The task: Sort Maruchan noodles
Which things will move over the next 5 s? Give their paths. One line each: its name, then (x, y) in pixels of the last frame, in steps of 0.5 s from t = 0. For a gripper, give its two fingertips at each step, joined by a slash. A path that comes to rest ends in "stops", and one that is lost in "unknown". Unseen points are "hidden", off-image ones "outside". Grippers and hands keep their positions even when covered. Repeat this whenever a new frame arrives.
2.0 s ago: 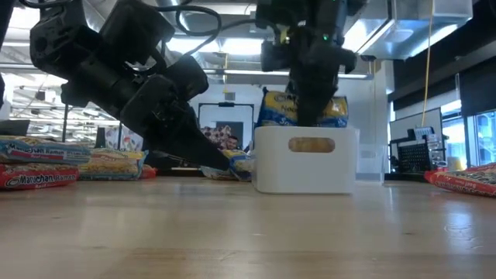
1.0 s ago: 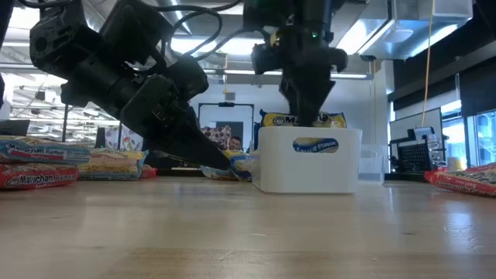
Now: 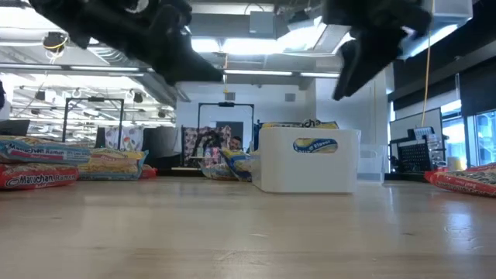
blue and yellow soy sauce ramen packet: (247, 165) (247, 165) (247, 165) (252, 165) (253, 158) (248, 139) (243, 120) (238, 85) (244, 64) (265, 101) (267, 132)
robot's left gripper: (222, 77)/(222, 77) (218, 100)/(227, 96) (233, 149)/(242, 143) (241, 164)/(251, 156) (251, 162)/(257, 156) (255, 158)/(255, 158) (247, 117)/(247, 117) (232, 67)/(232, 67) (233, 29)/(233, 29) (240, 59)/(240, 59) (247, 80)/(247, 80)
robot's right gripper: (346, 89)/(339, 92) (354, 89)/(346, 93) (353, 92)/(347, 98) (347, 86)/(343, 93) (347, 86)/(342, 92) (347, 86)/(342, 92) (346, 86)/(341, 92) (343, 82)/(340, 89) (360, 59)/(346, 89) outside/(339, 33) outside/(277, 45)

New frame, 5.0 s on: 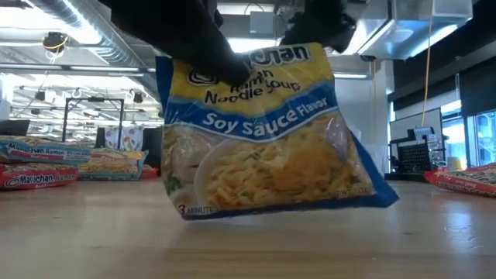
white plastic bin: hidden hidden hidden hidden (307, 160) (307, 160) (307, 160) (309, 160) (311, 160) (316, 160) (317, 160)
blue and yellow soy sauce ramen packet: (267, 132) (265, 131) (264, 131) (272, 114) (307, 42) (318, 32) (304, 91) (300, 123) (305, 136) (309, 140) (311, 141)
robot's left gripper: (247, 80)/(247, 80) (248, 76)/(248, 76) (252, 73)/(252, 73) (227, 44)/(220, 33) (194, 10)/outside (182, 11)/outside (175, 42)/(164, 28) (187, 50)/(180, 39) (189, 46)/(181, 34) stops
robot's right gripper: outside/(277, 45) (275, 84)/(272, 125) (275, 124)/(273, 145) (280, 127)/(277, 136) (332, 38)/(326, 49) (328, 35)/(324, 41) (298, 94)/(297, 98) (312, 125)/(310, 129) (312, 146)/(311, 149) (329, 99)/(325, 109) (289, 105)/(289, 111)

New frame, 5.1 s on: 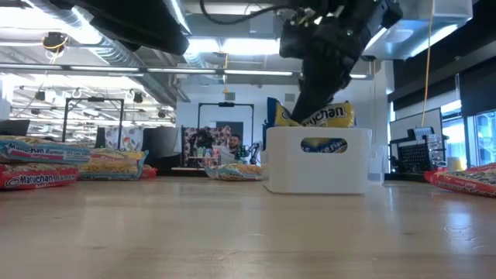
light blue beef ramen packet: (33, 150) (33, 150) (33, 150) (33, 150) (33, 150) (33, 151) (33, 151) (33, 151) (33, 151) (66, 152) (116, 151)
red ramen packet: (26, 176) (26, 176) (26, 176) (26, 176) (26, 176) (26, 176) (26, 177) (26, 177) (26, 177) (58, 177) (104, 179)
robot's left gripper: (188, 47)/(181, 36) (198, 44)/(193, 39) (158, 61)/(156, 59) (67, 105)/(68, 106) (49, 117)/(51, 122) (44, 138)/(44, 141) (61, 123)/(62, 124) (41, 131)/(41, 134) (38, 119)/(37, 122) (61, 143)/(60, 144) (122, 130)/(121, 127)
robot's right gripper: (292, 116)/(292, 119) (292, 47)/(291, 51) (332, 63)/(327, 68) (326, 72)/(322, 79) (325, 67)/(318, 82) (331, 65)/(322, 82) (331, 65)/(322, 81) (330, 64)/(322, 81) (330, 64)/(322, 81) (330, 63)/(321, 81) (323, 59)/(315, 76)

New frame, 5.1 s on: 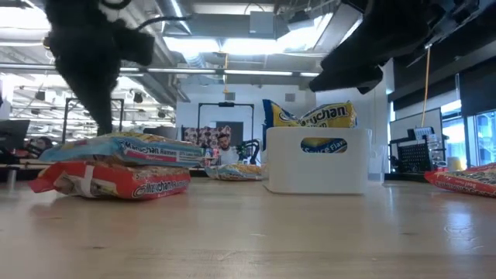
light blue beef ramen packet: (126, 150) (132, 152) (225, 168) (222, 181) (222, 181) (229, 186) (200, 196) (206, 196) (200, 195) (206, 195) (223, 196)
red ramen packet: (113, 180) (115, 181) (128, 181) (76, 176) (64, 175) stops
robot's left gripper: (110, 133)/(110, 132) (110, 159)/(109, 159) (158, 135)/(157, 131) (102, 153)/(104, 154) (189, 117)/(194, 111) (193, 178)/(195, 177) (127, 107)/(121, 88) (159, 179)/(164, 175) (194, 142)/(198, 134) (106, 180)/(98, 170) (143, 154)/(145, 149)
robot's right gripper: (319, 59)/(311, 77) (306, 71)/(296, 93) (312, 80)/(302, 102) (340, 65)/(323, 91) (306, 109)/(302, 124) (274, 85)/(273, 101) (292, 132)/(288, 142) (308, 180)/(290, 191) (340, 143)/(308, 153) (298, 157)/(293, 155) (354, 128)/(325, 138)

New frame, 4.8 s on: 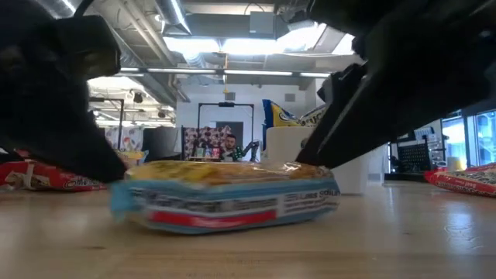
light blue beef ramen packet: (225, 196) (221, 196) (221, 196) (225, 194) (220, 176) (219, 150) (260, 123) (313, 62) (339, 18) (298, 0) (271, 0)
robot's left gripper: (134, 180)/(134, 176) (158, 116)/(159, 104) (70, 192)/(57, 183) (123, 217)/(116, 215) (157, 210)/(152, 209) (161, 197)/(154, 196) (122, 165)/(109, 159) (191, 60)/(187, 38) (240, 55)/outside (245, 13)/outside (255, 4)/outside
robot's right gripper: (322, 150)/(306, 155) (292, 89)/(288, 100) (285, 130)/(300, 161) (286, 151)/(308, 193) (245, 156)/(271, 199) (196, 52)/(214, 124) (225, 106)/(229, 125) (316, 33)/(311, 51) outside/(335, 10) outside outside

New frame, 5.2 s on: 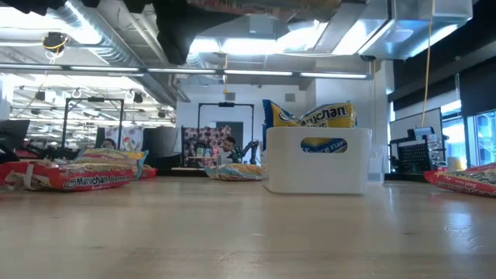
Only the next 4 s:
light blue beef ramen packet: (260, 0) (254, 0) (253, 22) (253, 39) (280, 33) (319, 36) (332, 95) (333, 119) hidden
robot's left gripper: outside outside (242, 67)/(243, 45) (241, 69)/(243, 48) (242, 73)/(245, 46) (184, 91)/(180, 73) (206, 117)/(205, 107) (212, 121)/(214, 112) (207, 120)/(209, 109)
robot's right gripper: outside outside outside outside/(253, 44) (248, 3)/(247, 15) (316, 15)/(315, 19) (323, 84)/(323, 84) (326, 115)/(325, 115) (339, 132)/(339, 131)

